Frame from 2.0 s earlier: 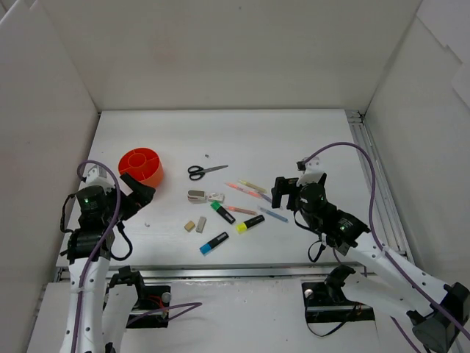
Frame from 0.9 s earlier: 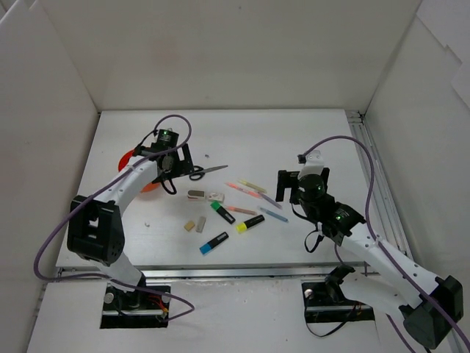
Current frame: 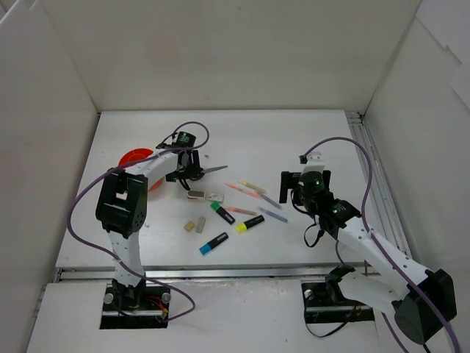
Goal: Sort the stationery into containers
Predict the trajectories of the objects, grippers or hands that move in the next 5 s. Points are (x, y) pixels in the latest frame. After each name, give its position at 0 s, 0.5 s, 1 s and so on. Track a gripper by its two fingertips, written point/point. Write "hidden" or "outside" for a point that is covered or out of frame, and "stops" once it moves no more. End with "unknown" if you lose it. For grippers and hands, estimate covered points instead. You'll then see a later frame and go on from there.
black-handled scissors: (205, 171) (207, 170) (207, 169) (208, 169) (206, 165) (204, 159) hidden hidden hidden hidden hidden
robot's left gripper: (178, 180)/(194, 178) (183, 180)/(192, 179) (186, 176)/(194, 175) (183, 171)/(190, 170) (188, 173)/(188, 173) (187, 156)/(187, 156) (96, 123)/(96, 123) (88, 140)/(88, 140) (101, 145)/(101, 145) (110, 150)/(123, 151) (103, 148)/(134, 140)
robot's right gripper: (283, 189)/(309, 189) (284, 189)/(310, 189) (286, 188)/(312, 189) (287, 188)/(313, 189) (288, 188)/(313, 189) (287, 188)/(313, 189) (288, 191)/(314, 192) (289, 192)/(315, 192) (290, 192)/(315, 192) (288, 193)/(313, 193) (268, 204)/(292, 196)

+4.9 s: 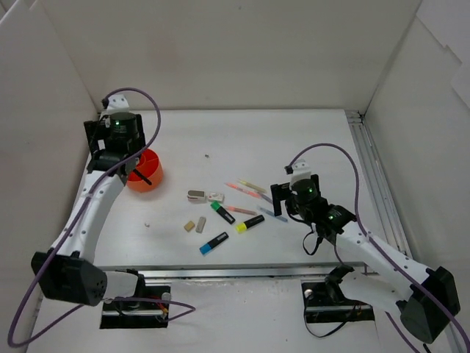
slim yellow pen: (252, 186) (252, 186) hidden hidden (256, 180) (256, 180) (257, 179) (253, 170) (223, 173) (206, 180) (182, 173)
robot's left gripper: (99, 144)/(129, 139) (137, 185)/(164, 179) (146, 194)/(171, 189) (147, 194)/(173, 189) (149, 192)/(175, 188) (151, 191)/(177, 187) (153, 192)/(178, 188) (163, 175)/(187, 173) (182, 168)/(202, 164) (197, 166)/(201, 165) (202, 165)/(203, 165)
robot's right gripper: (275, 201)/(300, 195) (256, 194)/(279, 186) (246, 191)/(262, 181) (244, 189)/(260, 181) (246, 187)/(262, 180) (248, 181)/(263, 175) (254, 177)/(257, 176) (253, 171)/(253, 171) (223, 175)/(224, 174) (208, 182)/(209, 182) (203, 179)/(204, 178)

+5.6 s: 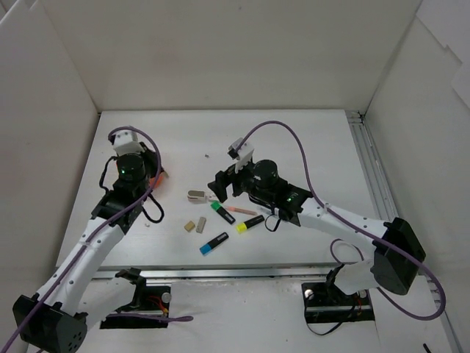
slim bright orange pen: hidden (247, 185) (247, 185) (247, 185) (247, 185) (247, 185) (244, 187) (227, 183) (204, 191) (191, 192) (161, 180)
robot's left gripper: (152, 154)/(154, 154) (113, 154)/(114, 153) (116, 156)/(117, 155) (105, 165)/(126, 149) (121, 176)/(145, 162) (142, 196)/(164, 186) (140, 197)/(163, 186) (149, 192)/(171, 183) (170, 177)/(190, 171) (185, 173)/(186, 173) (160, 165)/(161, 165)
robot's right gripper: (209, 184)/(227, 170) (237, 176)/(258, 165) (252, 179)/(274, 170) (256, 184)/(277, 175) (243, 200)/(262, 189) (238, 184)/(246, 178) (241, 188)/(243, 187) (231, 187)/(232, 187) (199, 191)/(199, 191) (188, 189)/(188, 189) (189, 194)/(206, 178)

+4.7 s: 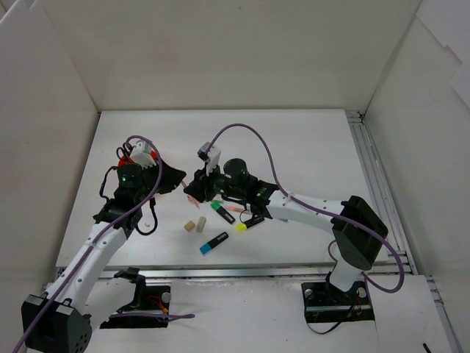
slim bright orange pen: (188, 191) (148, 175) (127, 171) (127, 170) (128, 170) (128, 170) (128, 170) (128, 170) (128, 170) (128, 170) hidden
slim purple pen: hidden hidden (269, 199) (269, 199) (269, 199) (269, 199) (254, 192) (234, 181) (217, 184) (201, 188) (208, 212)
robot's left gripper: (184, 173)/(184, 173) (137, 158)/(138, 157) (109, 151)/(109, 150) (108, 152)/(110, 151) (99, 167)/(120, 150) (107, 171)/(131, 157) (116, 171)/(139, 159) (174, 174)/(193, 167) (191, 173)/(206, 168) (199, 167)/(200, 167) (164, 158)/(165, 157)
robot's right gripper: (185, 190)/(188, 186) (207, 188)/(225, 174) (231, 182)/(252, 170) (246, 181)/(268, 172) (259, 189)/(282, 182) (264, 199)/(281, 195) (270, 197)/(271, 197) (236, 184)/(236, 183) (206, 182)/(207, 181) (198, 183)/(207, 176) (207, 181)/(226, 169)

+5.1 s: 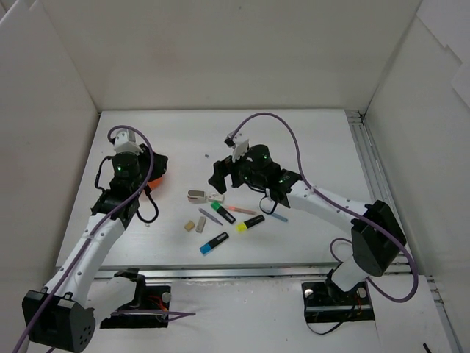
robot's left gripper: (163, 158)/(165, 158) (165, 178)/(166, 178) (162, 188)/(163, 188) (163, 190)/(164, 190) (163, 194)/(164, 193) (165, 209)/(166, 208) (172, 216)/(178, 212) (167, 212)/(180, 204) (171, 213)/(183, 206) (173, 213)/(185, 207) (172, 217)/(184, 210)
robot's right gripper: (208, 182)/(226, 169) (199, 212)/(209, 200) (205, 211)/(209, 206) (204, 208)/(204, 208) (207, 195)/(207, 194) (206, 210)/(208, 207) (208, 212)/(213, 207) (209, 212)/(215, 205) (211, 212)/(214, 210) (212, 207)/(212, 207) (247, 164)/(248, 164)

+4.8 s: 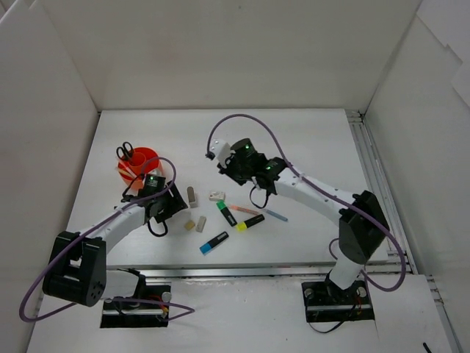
slim purple pen: hidden hidden (279, 183) (279, 179) (277, 173) (277, 169) hidden hidden (278, 171) (278, 171) hidden
robot's left gripper: (173, 215)/(185, 208) (171, 212)/(184, 206) (172, 213)/(186, 209) (171, 213)/(185, 209) (172, 203)/(185, 199) (170, 203)/(183, 200) (167, 212)/(179, 207) (164, 215)/(175, 210) (162, 215)/(173, 210) (159, 213)/(170, 208) (166, 213)/(178, 208)
robot's right gripper: (230, 174)/(230, 174) (259, 173)/(259, 172) (277, 194)/(274, 190) (266, 188)/(261, 166) (269, 111)/(295, 110) (273, 142)/(292, 156) (267, 157)/(283, 170) (268, 166)/(282, 177) (275, 170)/(278, 173) (278, 174)/(279, 174) (274, 151)/(275, 151)

